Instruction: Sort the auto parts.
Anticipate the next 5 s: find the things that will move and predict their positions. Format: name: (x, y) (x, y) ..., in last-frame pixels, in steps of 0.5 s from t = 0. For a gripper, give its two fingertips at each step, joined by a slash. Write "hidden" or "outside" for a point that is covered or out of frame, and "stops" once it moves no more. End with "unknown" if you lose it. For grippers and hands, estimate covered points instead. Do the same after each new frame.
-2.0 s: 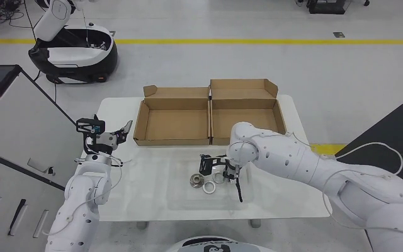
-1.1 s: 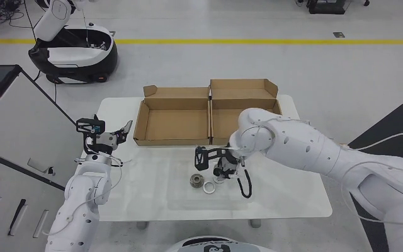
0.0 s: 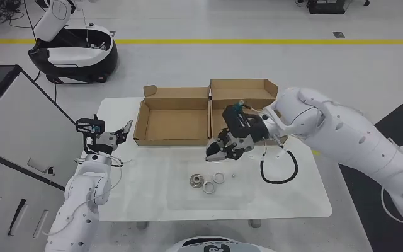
small silver bolt: (206, 158) (202, 159) (209, 146) (227, 137) (227, 141) (223, 147) (241, 144) (275, 134) (238, 134) (255, 128) (264, 125)
robot's right gripper: (205, 156)/(205, 156) (201, 157)/(201, 157) (206, 145)/(206, 144) (222, 131)/(222, 130) (268, 125)/(268, 124) (220, 140)/(220, 139) (245, 139)/(244, 139) (273, 124)/(272, 123) (227, 129)/(227, 128) (256, 119)/(255, 118) (261, 116)/(260, 116)

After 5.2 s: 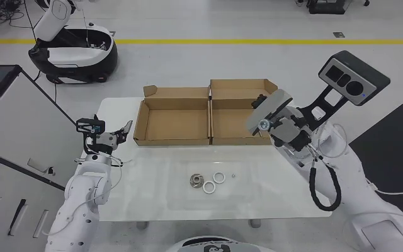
small silver bolt: (264, 125) (256, 107) (275, 77) hidden hidden hidden hidden hidden hidden hidden (249, 131)
robot's right gripper: (261, 116)/(260, 116) (254, 100)/(254, 100) (275, 73)/(275, 73) (257, 78)/(257, 78) (248, 89)/(248, 89) (246, 104)/(246, 103) (248, 111)/(248, 111) (247, 117)/(247, 116) (249, 123)/(249, 123) (249, 128)/(249, 128) (247, 133)/(249, 124)

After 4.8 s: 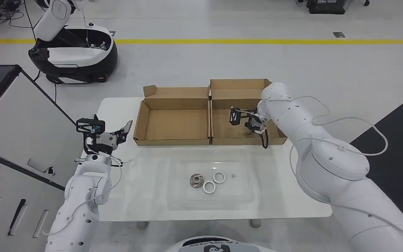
robot's right gripper: (249, 133)/(250, 126) (245, 129)/(248, 111) (242, 121)/(243, 92) (235, 112)/(234, 80) (232, 113)/(230, 79) (232, 112)/(230, 79) (225, 128)/(222, 92) (225, 147)/(228, 110) (223, 152)/(227, 114) (226, 163)/(234, 128) (227, 176)/(236, 143)

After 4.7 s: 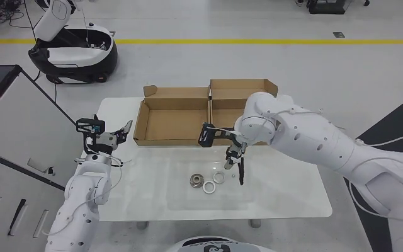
small silver flanged fastener: (234, 175) (234, 175) hidden hidden hidden hidden hidden (225, 167) (224, 162) (221, 154) (218, 146)
robot's right gripper: (226, 171)/(235, 136) (226, 177)/(234, 151) (227, 177)/(232, 161) (228, 178)/(233, 164) (230, 180)/(234, 168) (232, 180)/(236, 170) (234, 175)/(234, 175) (226, 171)/(226, 170) (229, 158)/(229, 158) (223, 147)/(223, 147) (218, 141)/(218, 140)

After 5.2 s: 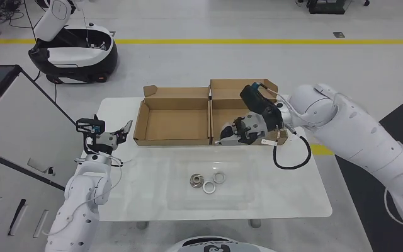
small silver flanged fastener: (217, 142) (214, 143) (220, 140) (245, 136) (259, 144) (271, 149) (272, 147) (274, 145) (276, 145) (276, 153) (277, 161)
robot's right gripper: (218, 141)/(218, 140) (212, 143)/(212, 142) (217, 138)/(217, 138) (241, 132)/(240, 132) (241, 132)/(240, 132) (278, 148)/(277, 148) (259, 148)/(258, 148) (254, 140)/(253, 140) (248, 146)/(247, 145) (264, 153)/(263, 153) (270, 157)/(269, 157)

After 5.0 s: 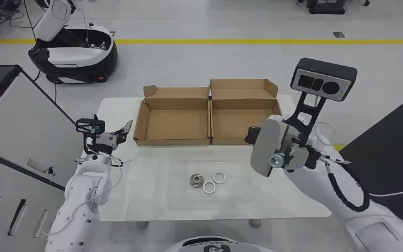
small silver flanged fastener: (277, 161) (277, 161) (277, 161) (268, 130) (256, 92) (248, 74) (244, 83) (243, 99) hidden hidden hidden
robot's right gripper: (270, 157)/(269, 157) (270, 157)/(269, 157) (270, 157)/(269, 157) (244, 125)/(243, 125) (253, 80)/(253, 80) (253, 69)/(254, 69) (244, 83)/(244, 82) (245, 101)/(245, 101) (245, 112)/(245, 111) (242, 119)/(242, 119) (240, 124)/(240, 124)

